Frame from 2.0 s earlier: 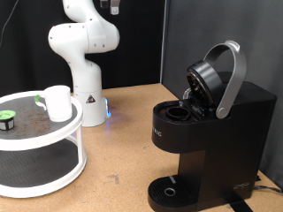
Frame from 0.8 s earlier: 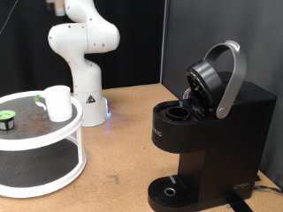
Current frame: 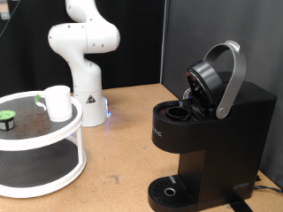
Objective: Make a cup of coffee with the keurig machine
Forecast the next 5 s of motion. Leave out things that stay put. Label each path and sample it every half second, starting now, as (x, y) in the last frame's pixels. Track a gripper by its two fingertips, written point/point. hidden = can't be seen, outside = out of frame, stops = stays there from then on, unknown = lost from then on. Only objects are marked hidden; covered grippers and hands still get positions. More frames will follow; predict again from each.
robot gripper: (5, 18)/(0, 11) (11, 19)/(0, 13) (13, 31)/(0, 26) (10, 50)/(0, 45) (11, 72)/(0, 67) (20, 95)/(0, 89) (20, 109)/(0, 103) (16, 115)/(0, 109) (17, 120)/(0, 114) (15, 122)/(0, 117) (13, 117)/(0, 114)

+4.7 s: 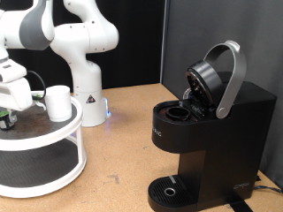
coffee pod with green top: (5, 120) (5, 113) (4, 105) (9, 98) (24, 86) (40, 73) (55, 63) (71, 63) (92, 63) (116, 51) (132, 48)
robot gripper: (13, 121)/(0, 118) (12, 114)/(0, 111) (12, 106)/(0, 103) (16, 98)/(5, 97) (31, 86)/(22, 85) (47, 74)/(40, 74) (62, 64)/(57, 64) (78, 65)/(74, 64) (99, 66)/(94, 64) (125, 54)/(119, 52) (142, 50)/(135, 48)

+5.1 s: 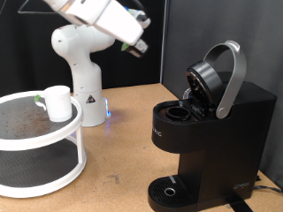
coffee pod with green top: (135, 47) (157, 42) (160, 54) (167, 72) (172, 89) (174, 99) (175, 105) (176, 109) (177, 111) (179, 114) (179, 114)
robot gripper: (145, 49)/(137, 47) (167, 44)/(159, 43) (170, 57)/(163, 55) (177, 76)/(169, 73) (181, 93)/(174, 90) (183, 104)/(175, 100) (184, 110)/(176, 106) (186, 112)/(176, 107) (191, 109)/(176, 101) (196, 106)/(176, 95) (193, 85)/(173, 76)

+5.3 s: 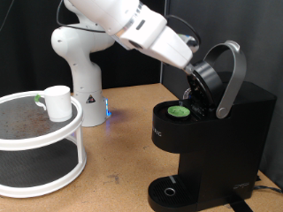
robot gripper: (191, 72)/(171, 65) (181, 38)/(160, 35) (202, 20)/(178, 23) (233, 19)/(205, 18) (237, 18)/(209, 17) (251, 19)/(222, 19) (266, 30)/(237, 26) (266, 34)/(249, 32) (258, 42)/(250, 40) (250, 44)/(245, 43) (240, 44)/(236, 43)

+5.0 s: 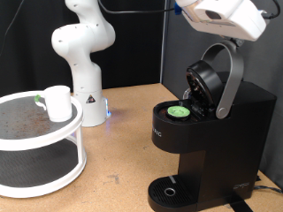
black Keurig lid with silver handle: (214, 79) (205, 83) (195, 90) (192, 96) (190, 101) (190, 103) stops
robot gripper: (240, 44)/(236, 43) (222, 52)/(218, 50) (201, 69)/(197, 67) (189, 81)/(186, 79) (180, 91)/(176, 89) (182, 87)/(178, 85) (187, 80)/(183, 78) (191, 73)/(187, 71) (189, 72)/(185, 70) (176, 68)/(174, 66) (157, 65)/(158, 62)

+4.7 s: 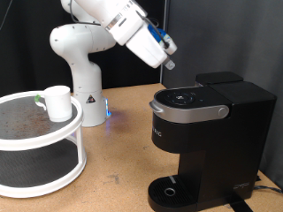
robot gripper: (172, 68)/(170, 65) (147, 64)/(150, 60) (124, 58)/(127, 54) (108, 54)/(111, 50) (93, 50)/(96, 46) (75, 43)/(77, 39) (61, 35)/(63, 31) (41, 27)/(44, 23) (29, 39)/(32, 35) (23, 61)/(31, 56) (25, 82)/(37, 72)

